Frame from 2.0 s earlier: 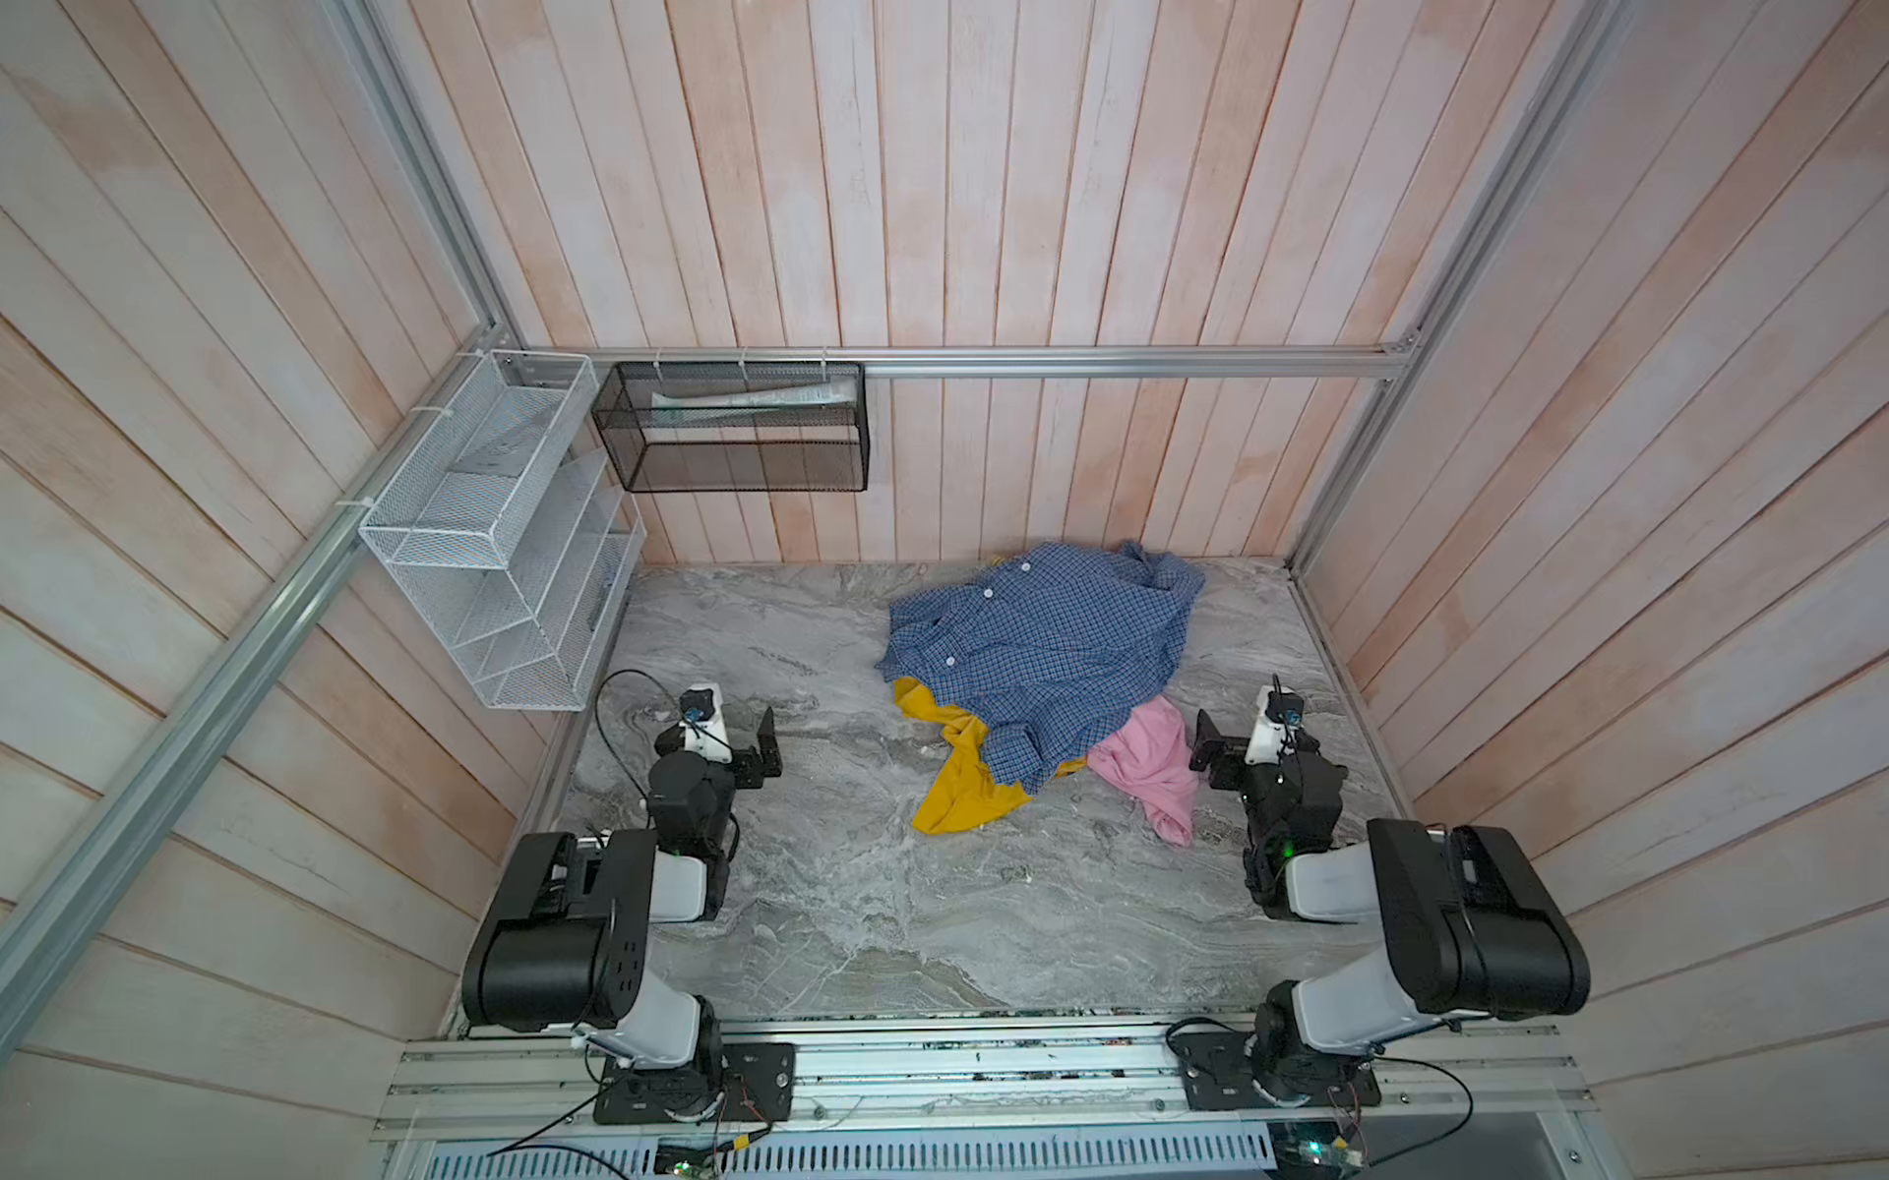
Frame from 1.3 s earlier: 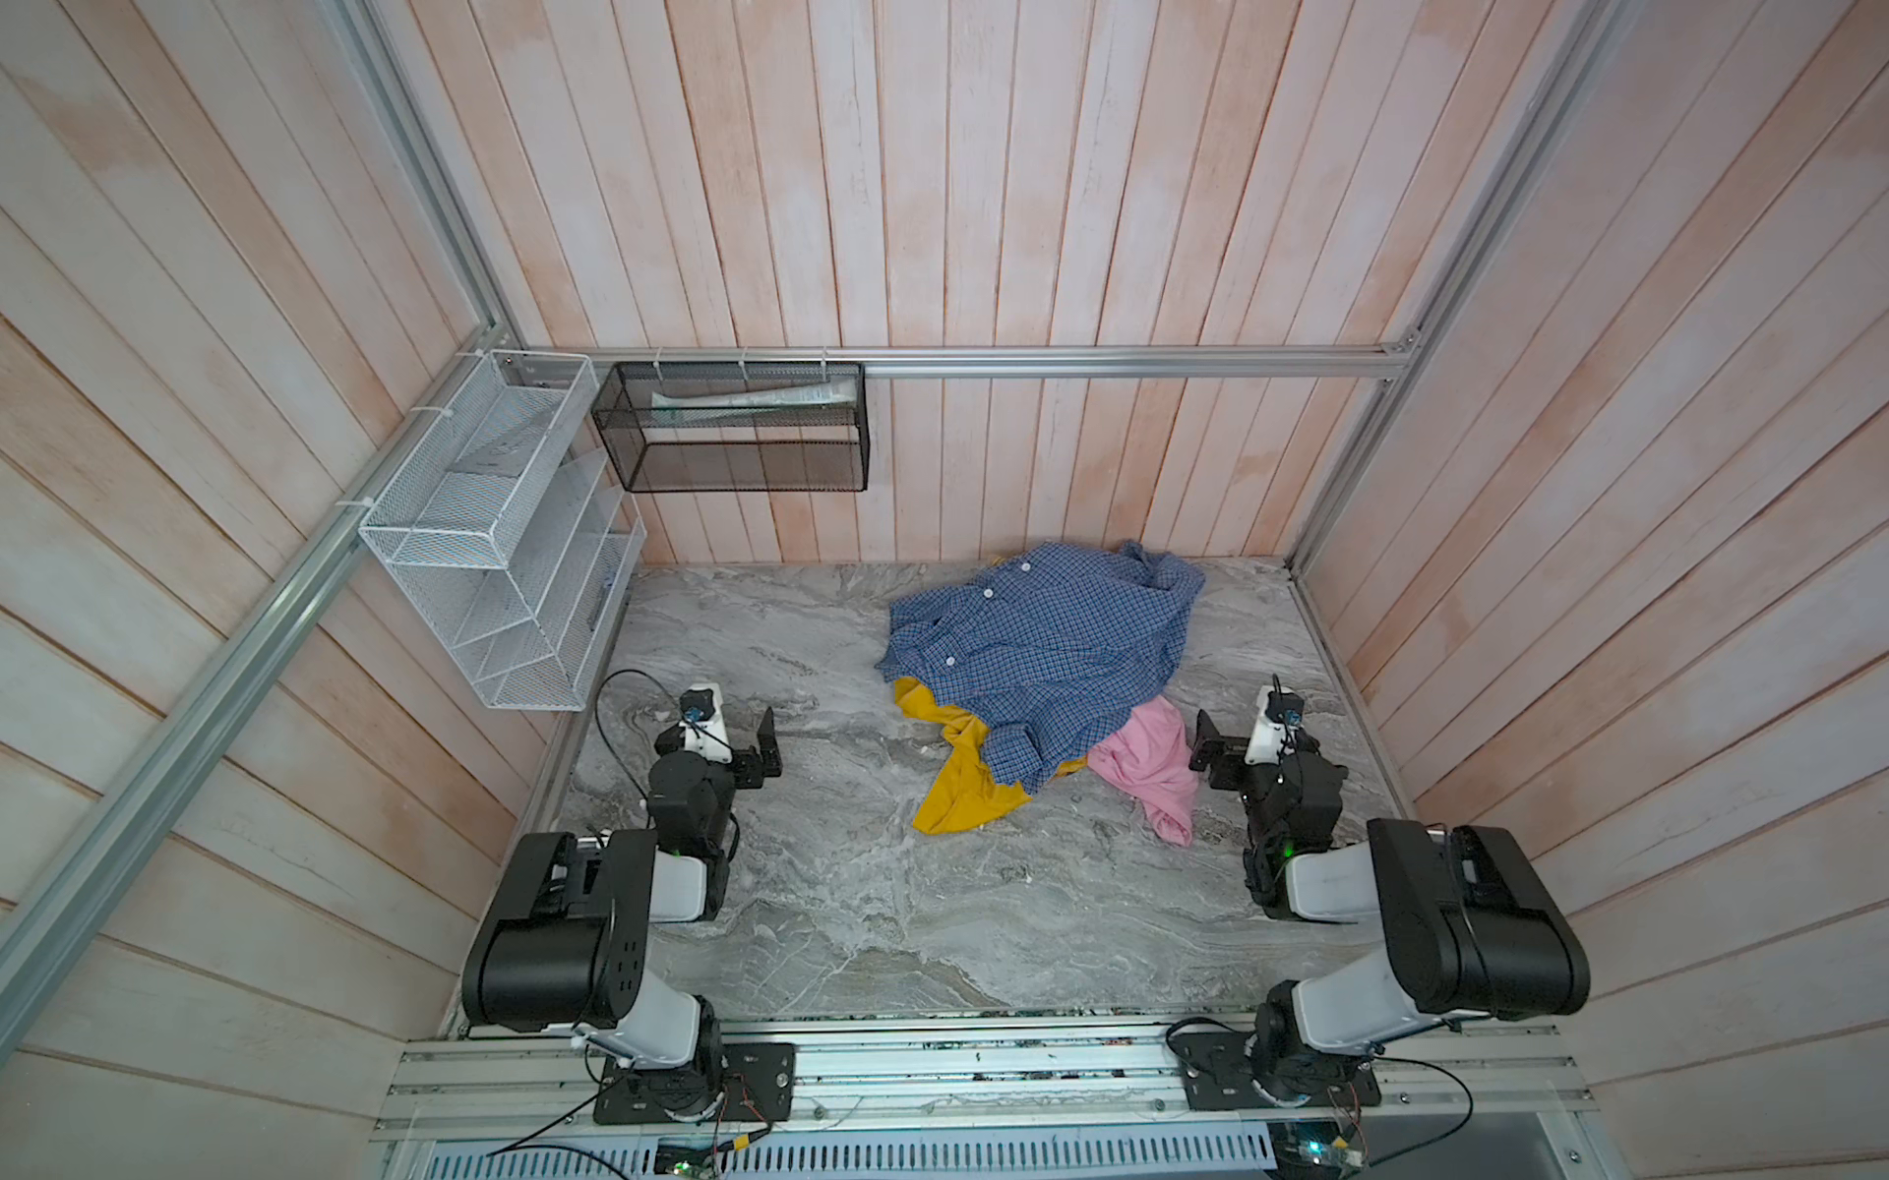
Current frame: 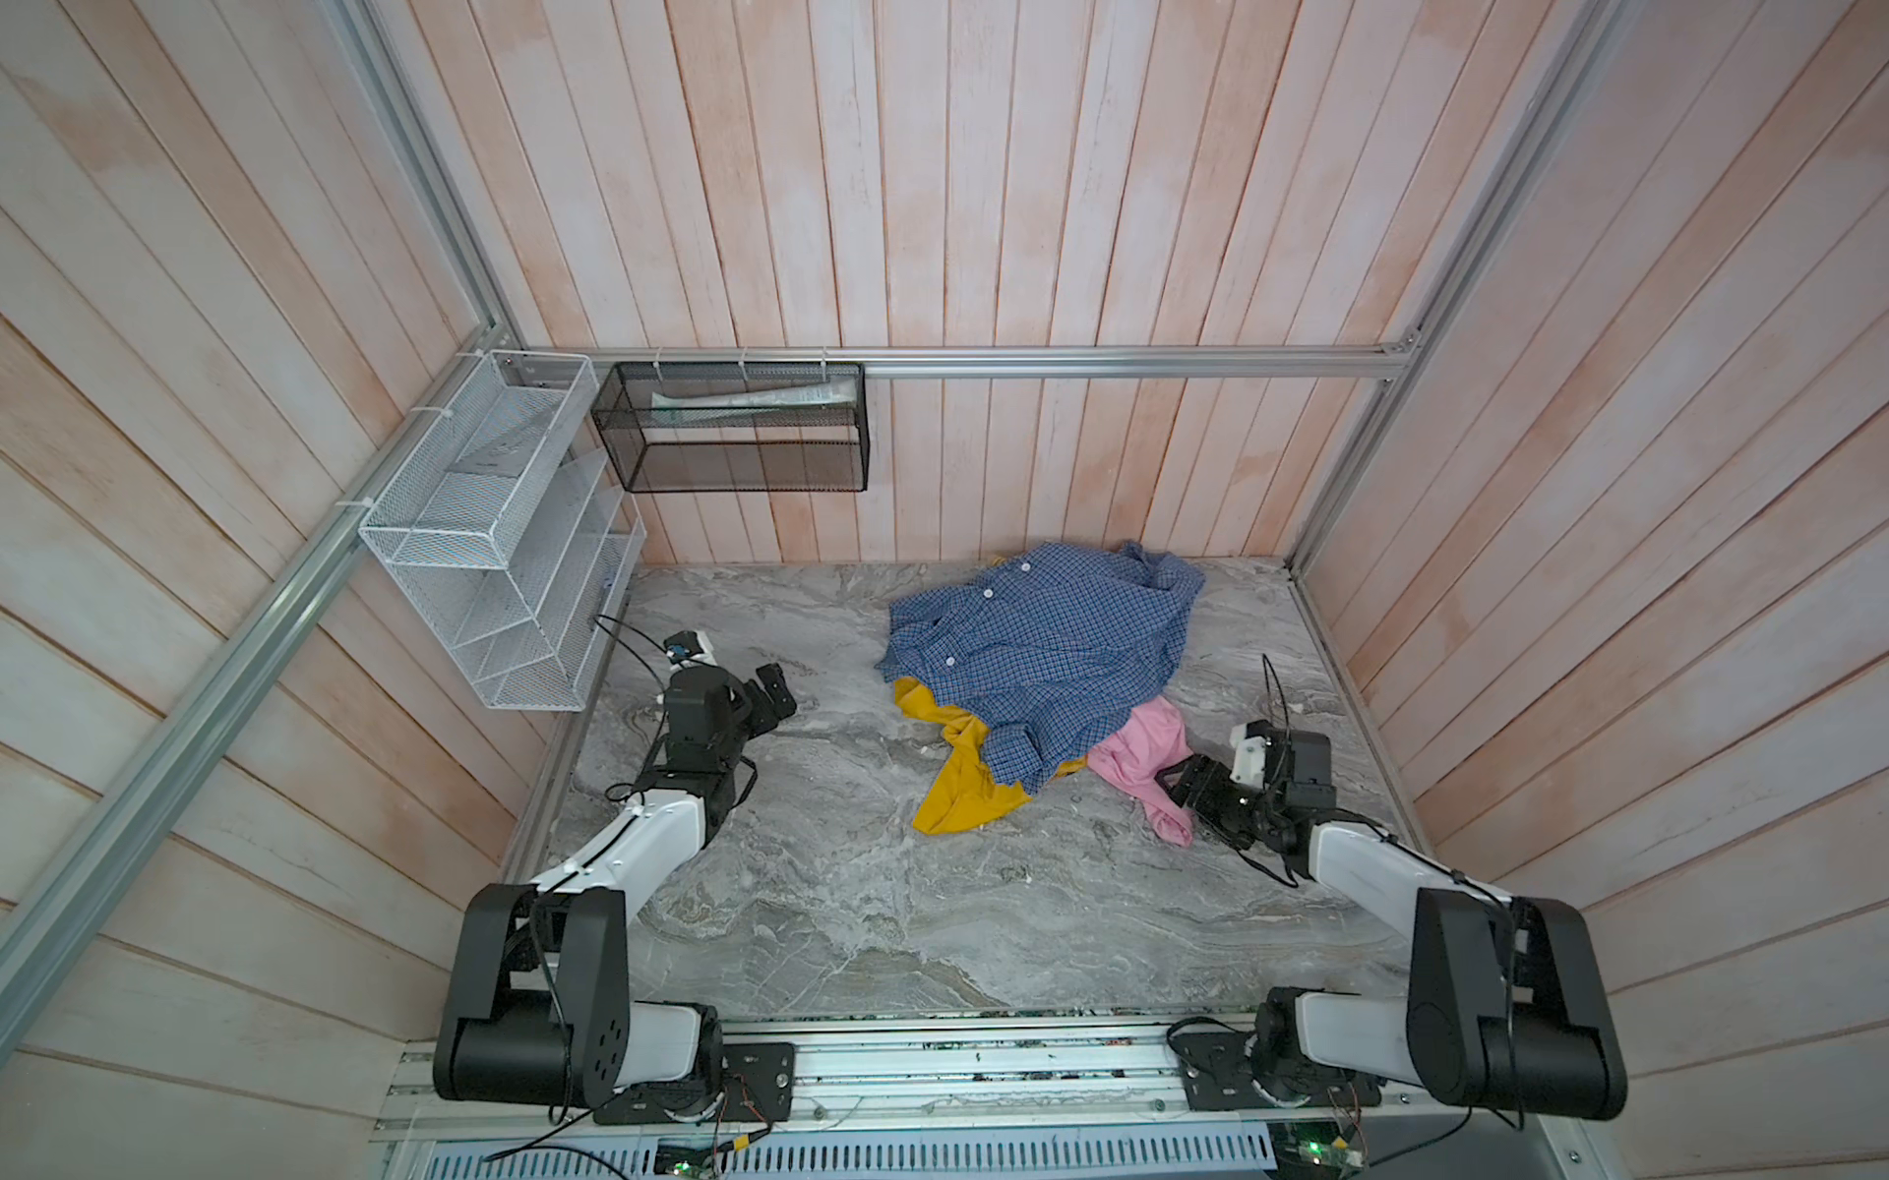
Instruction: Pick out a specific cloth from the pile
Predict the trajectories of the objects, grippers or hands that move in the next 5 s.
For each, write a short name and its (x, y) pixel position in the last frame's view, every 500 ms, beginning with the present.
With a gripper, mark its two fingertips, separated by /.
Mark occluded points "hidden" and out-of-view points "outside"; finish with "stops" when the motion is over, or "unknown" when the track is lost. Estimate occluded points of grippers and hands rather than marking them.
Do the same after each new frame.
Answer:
pink cloth: (1142, 755) (1145, 752) (1148, 735) (1154, 752) (1154, 752) (1154, 752) (1156, 744) (1164, 716) (1168, 687) (1169, 649) (1165, 606)
right gripper: (1157, 776)/(1186, 758) (1130, 746)/(1160, 723) (1136, 693)/(1163, 676) (1163, 711)/(1186, 690) (1116, 773)/(1133, 748) (1129, 770)/(1143, 743) (1142, 745)/(1151, 728) (1170, 679)/(1181, 666) (1187, 623)/(1199, 615) (1200, 562)/(1211, 557) (1205, 494)/(1217, 490)

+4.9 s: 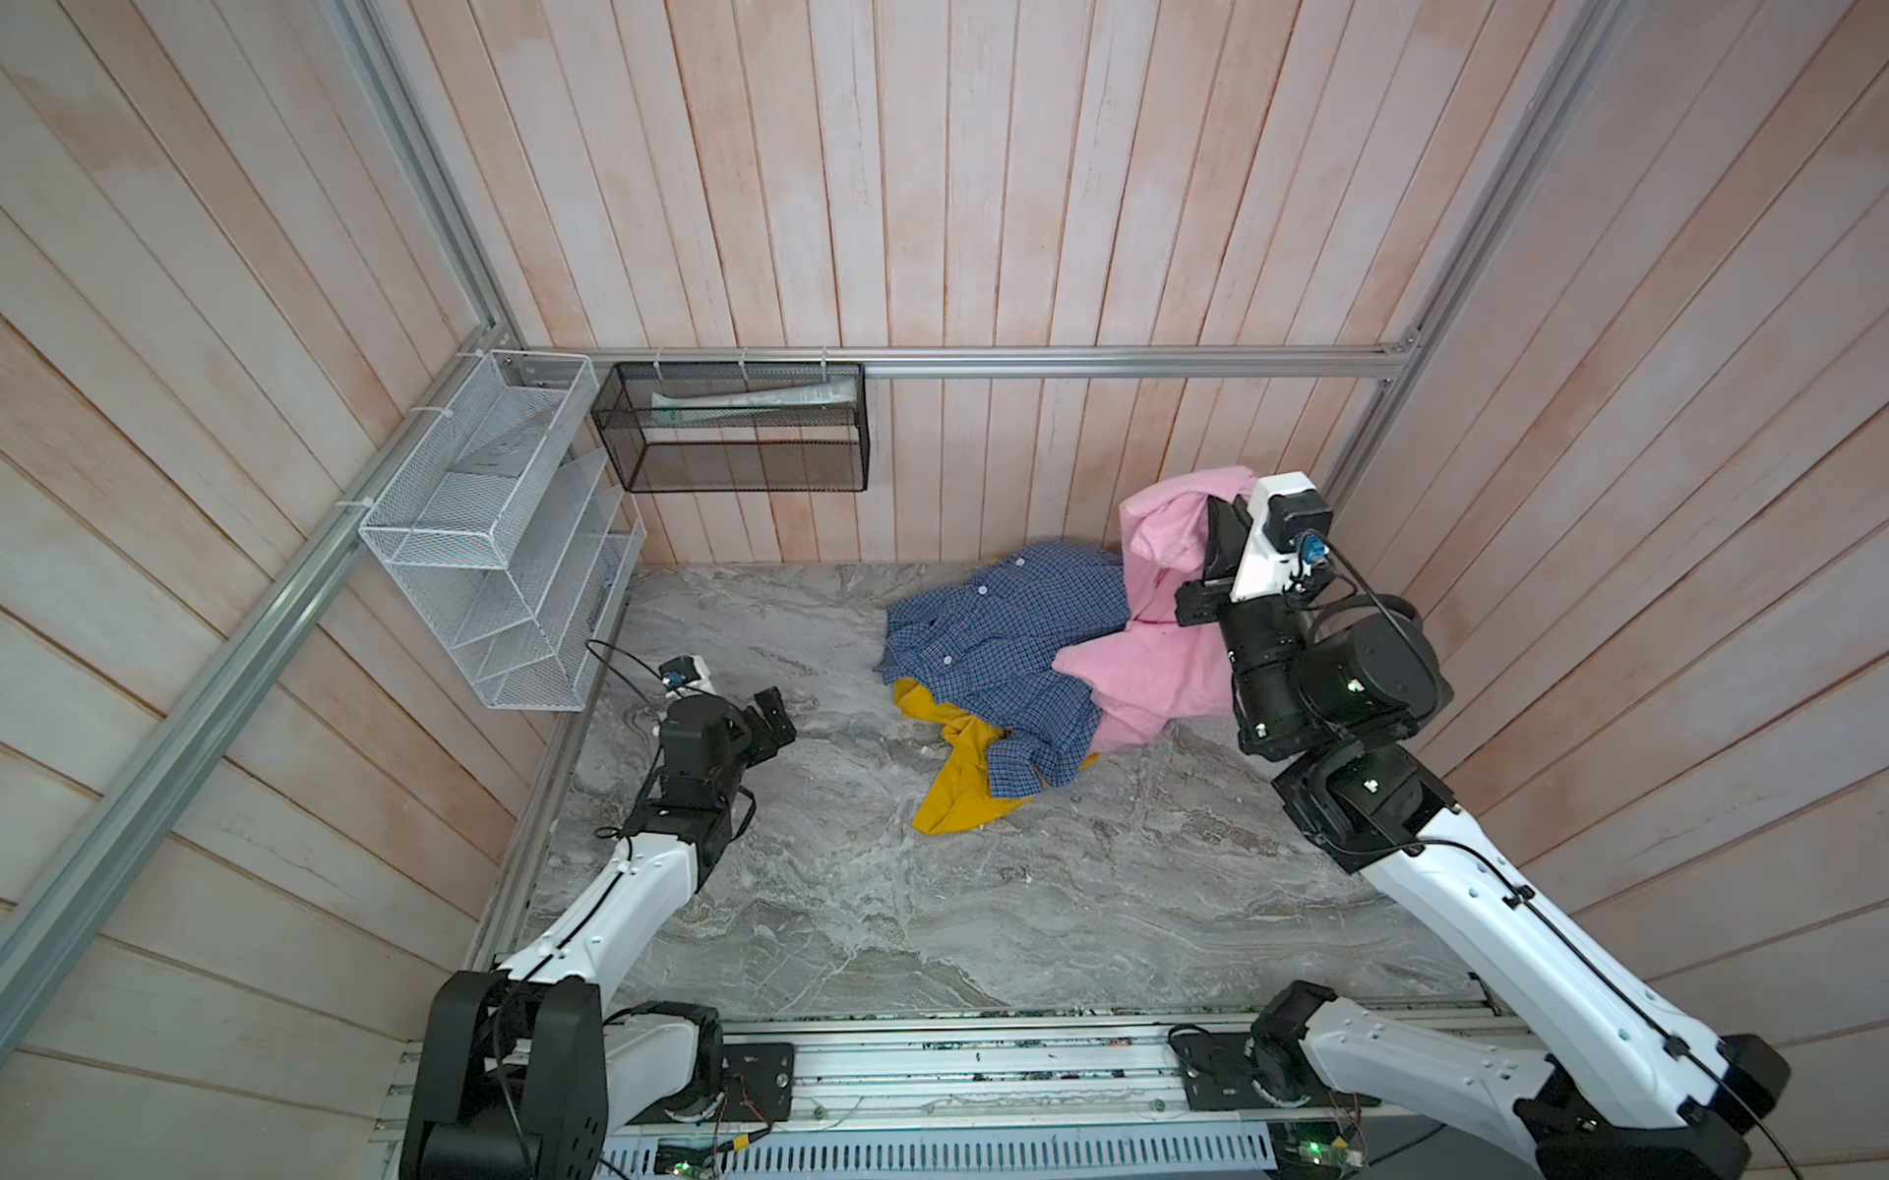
pink cloth: (1169, 611) (1137, 574) (1146, 640) (1148, 740) (1151, 764) (1160, 770) (1162, 766) (1155, 743) (1129, 643) (989, 582) (838, 608)
left gripper: (726, 696)/(776, 687) (780, 674)/(833, 670) (790, 671)/(844, 667) (785, 676)/(841, 670) (785, 687)/(841, 681) (785, 693)/(841, 690) (779, 697)/(835, 695) (774, 699)/(830, 694) (766, 694)/(824, 686) (708, 696)/(767, 679) (669, 714)/(725, 689)
right gripper: (1210, 504)/(1222, 501) (1168, 423)/(1188, 418) (1184, 504)/(1196, 498) (1154, 681)/(1166, 676) (1119, 737)/(1136, 726) (1095, 785)/(1119, 761) (1103, 785)/(1123, 767) (1122, 732)/(1136, 721) (1130, 673)/(1145, 664) (1026, 605)/(1038, 599) (882, 611)/(891, 603)

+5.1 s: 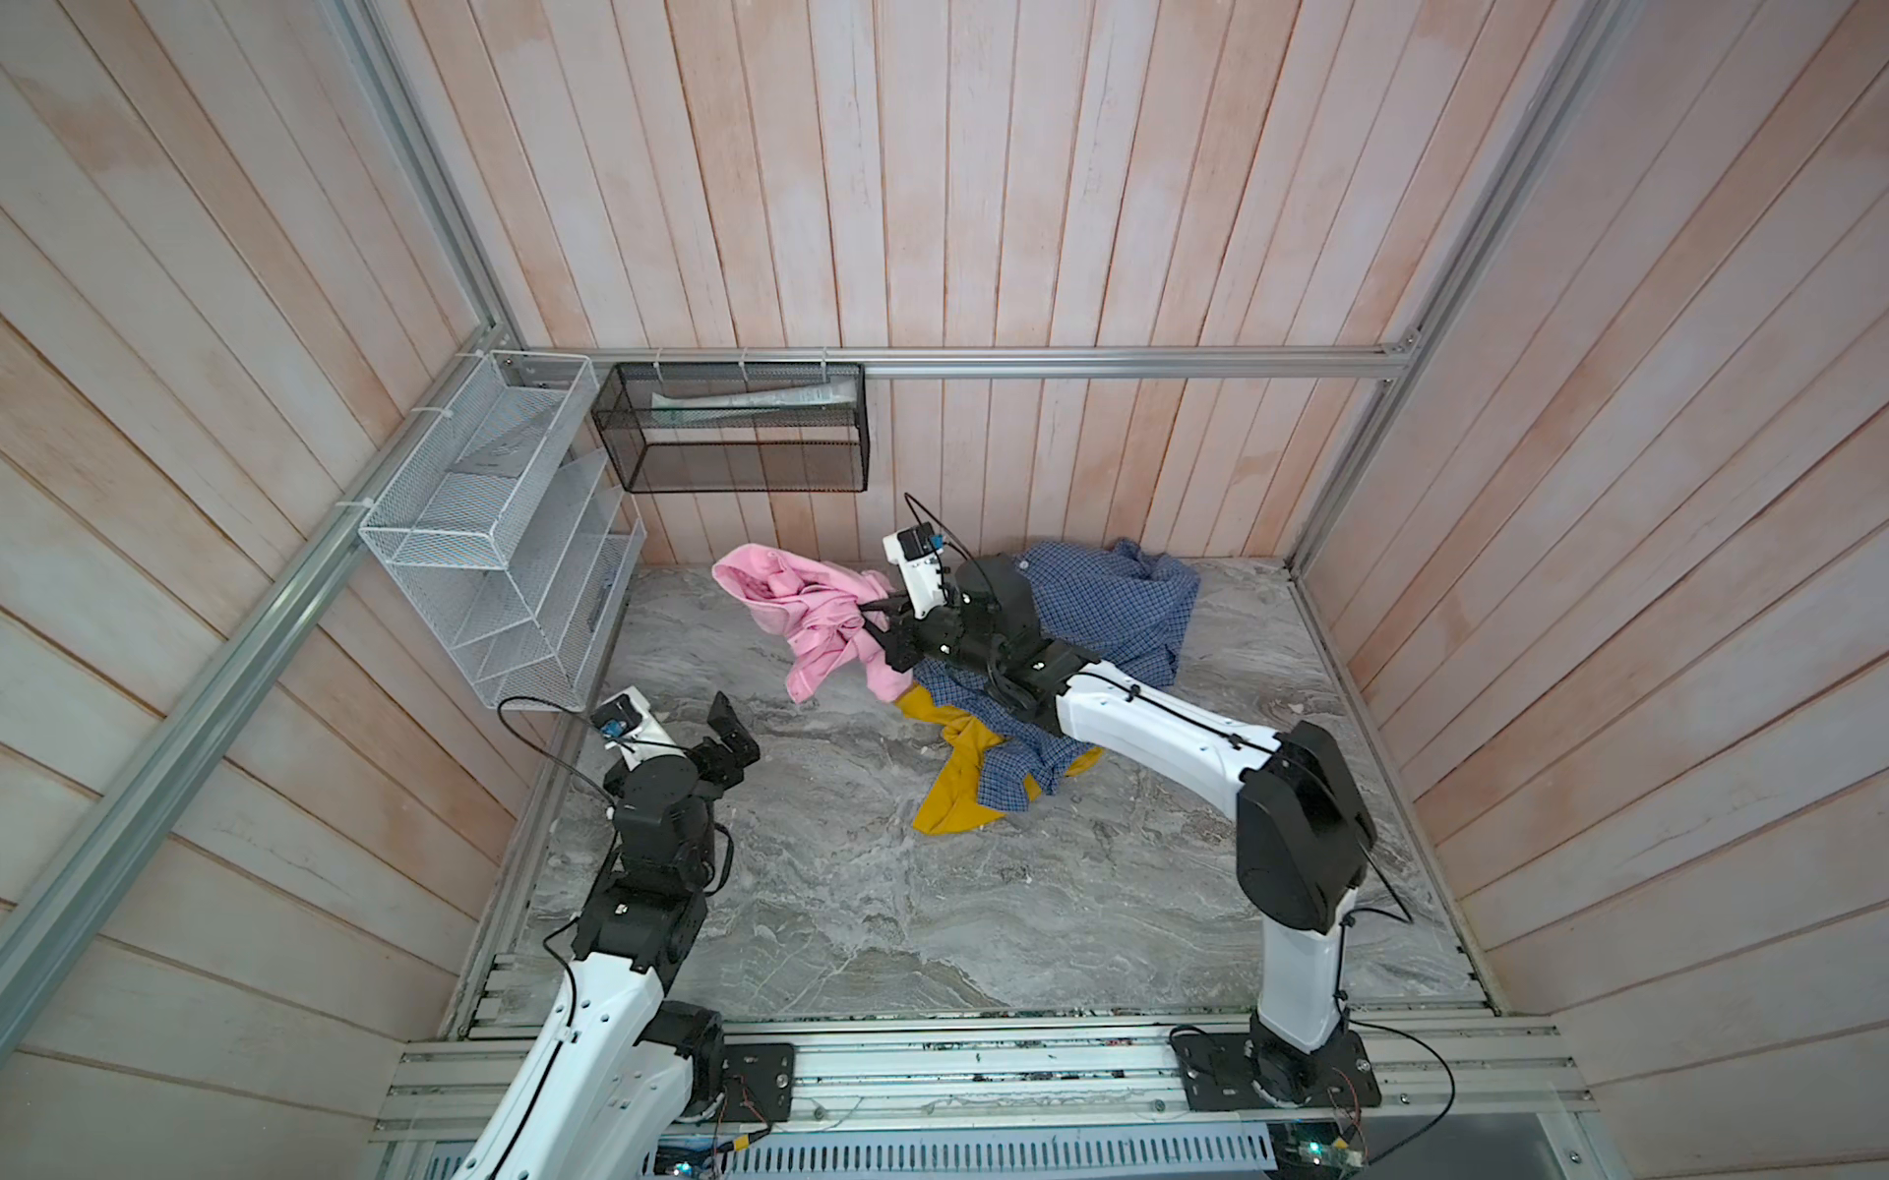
pink cloth: (818, 614) (746, 760) (757, 786) (782, 779) (785, 779) (785, 782) (755, 771) (720, 745) (712, 733) stops
left gripper: (664, 717)/(720, 690) (628, 736)/(679, 707) (656, 743)/(706, 716) (694, 726)/(744, 705) (756, 735)/(800, 720) (803, 768)/(808, 736) (757, 760)/(762, 736) (714, 727)/(724, 709) (709, 697)/(729, 677) (693, 673)/(728, 651) (676, 653)/(709, 635)
right gripper: (862, 614)/(871, 605) (771, 735)/(785, 721) (767, 760)/(788, 737) (797, 729)/(829, 702) (948, 667)/(983, 649) (1097, 653)/(1143, 643) (1139, 659)/(1189, 653) (1149, 669)/(1200, 663) (1170, 681)/(1225, 677) (1196, 684)/(1253, 686) (1227, 704)/(1286, 712)

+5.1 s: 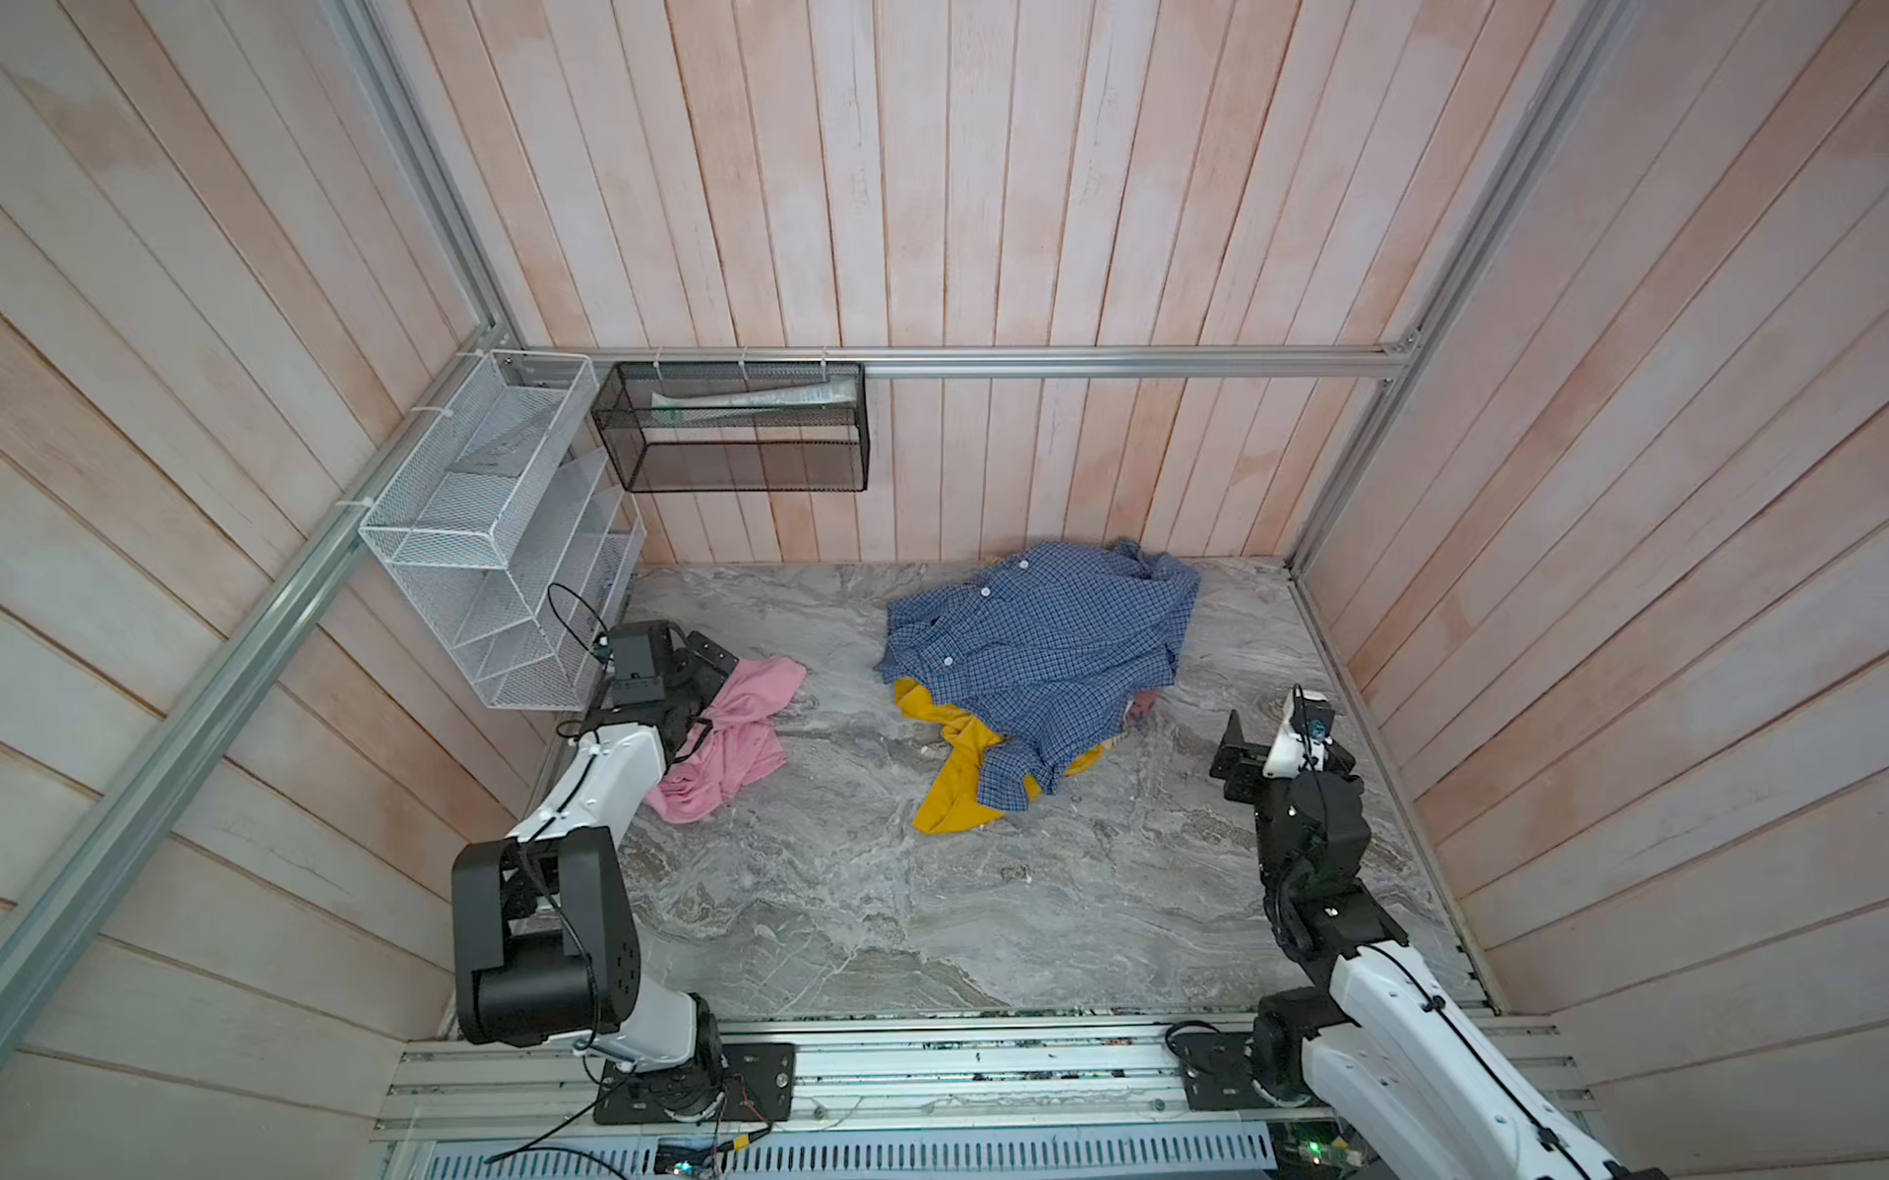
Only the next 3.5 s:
left gripper: (673, 649)/(705, 631) (654, 661)/(696, 645) (642, 679)/(691, 663) (643, 710)/(698, 691) (671, 725)/(733, 717) (688, 708)/(753, 705) stops

